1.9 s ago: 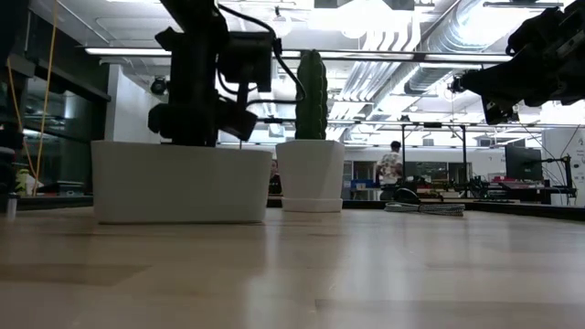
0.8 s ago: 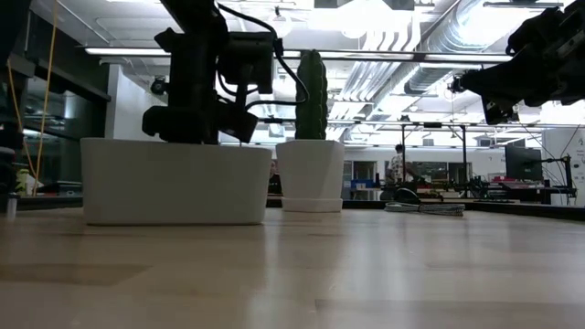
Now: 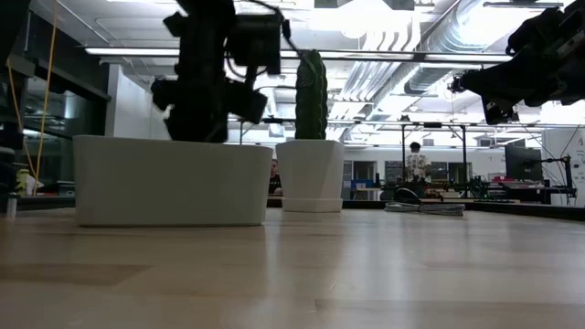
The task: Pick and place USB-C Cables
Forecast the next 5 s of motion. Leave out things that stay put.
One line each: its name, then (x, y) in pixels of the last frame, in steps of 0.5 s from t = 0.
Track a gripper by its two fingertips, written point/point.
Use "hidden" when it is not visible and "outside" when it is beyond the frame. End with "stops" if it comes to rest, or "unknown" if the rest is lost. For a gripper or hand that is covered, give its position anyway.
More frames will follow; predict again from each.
robot's left gripper: (200, 186)/(194, 185) (252, 91)/(251, 81) outside outside outside outside stops
robot's right gripper: (458, 84)/(458, 84) (458, 84)/(458, 84) (458, 84)/(458, 84) (458, 84)/(458, 84) (458, 84)/(458, 84) (458, 84)/(458, 84) (457, 69)/(457, 69) (454, 58)/(454, 58) (453, 84)/(453, 84) (453, 85)/(453, 85) (453, 79)/(447, 94)

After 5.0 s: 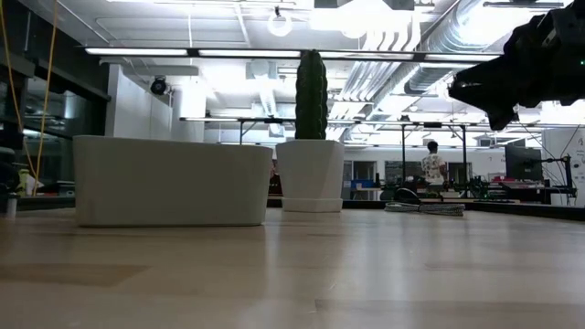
robot's right gripper: (453, 79)/(447, 94) (456, 74)/(445, 98) (462, 37)/(449, 65) outside outside outside (401, 98)/(420, 105) (411, 162)/(430, 164) (414, 203)/(434, 204) (415, 213)/(435, 213) (420, 214)/(434, 213)

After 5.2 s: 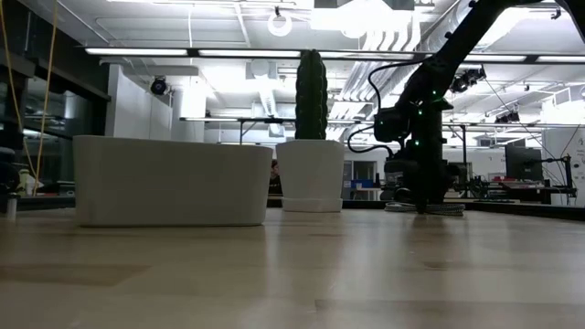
bundled gray USB-C cable: (424, 208) (426, 208) (427, 208) (427, 166) (428, 124) (425, 83) (409, 46) (413, 6) hidden hidden hidden
robot's right gripper: (422, 214)/(432, 213) (427, 214)/(429, 213) (428, 214)/(428, 214) (426, 206)/(427, 206) (417, 134)/(417, 134) (424, 90)/(424, 91) (402, 50)/(402, 50) outside outside outside outside

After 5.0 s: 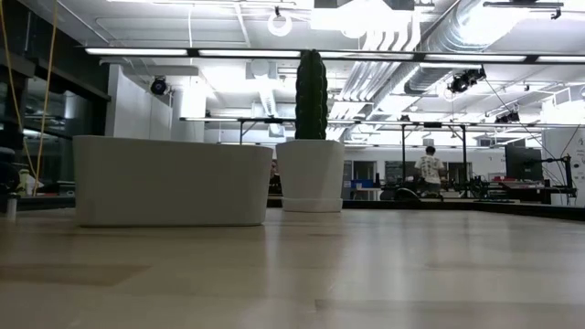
white plastic bin: (172, 182) (172, 182) (172, 182) (172, 182) (172, 182) (172, 182) (172, 182) (174, 182) (182, 182) (187, 182) (203, 180)
bundled gray USB-C cable: hidden hidden hidden hidden hidden (271, 11) (224, 74) (200, 128) hidden hidden hidden
robot's right gripper: outside outside outside outside outside outside (216, 73)/(216, 73) (210, 149)/(210, 149) (215, 183)/(215, 183) (215, 182)/(218, 185) (214, 182)/(220, 187)

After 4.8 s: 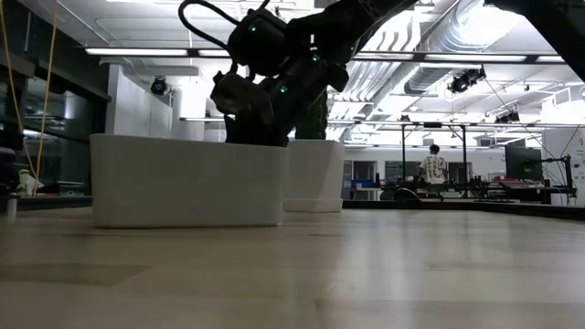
white plastic bin: (188, 182) (219, 178) (226, 180) (230, 181) stops
robot's right gripper: (215, 182)/(218, 186) (211, 180)/(224, 191) (210, 179)/(226, 192) (236, 132)/(245, 151) outside/(290, 25) outside outside outside outside outside outside

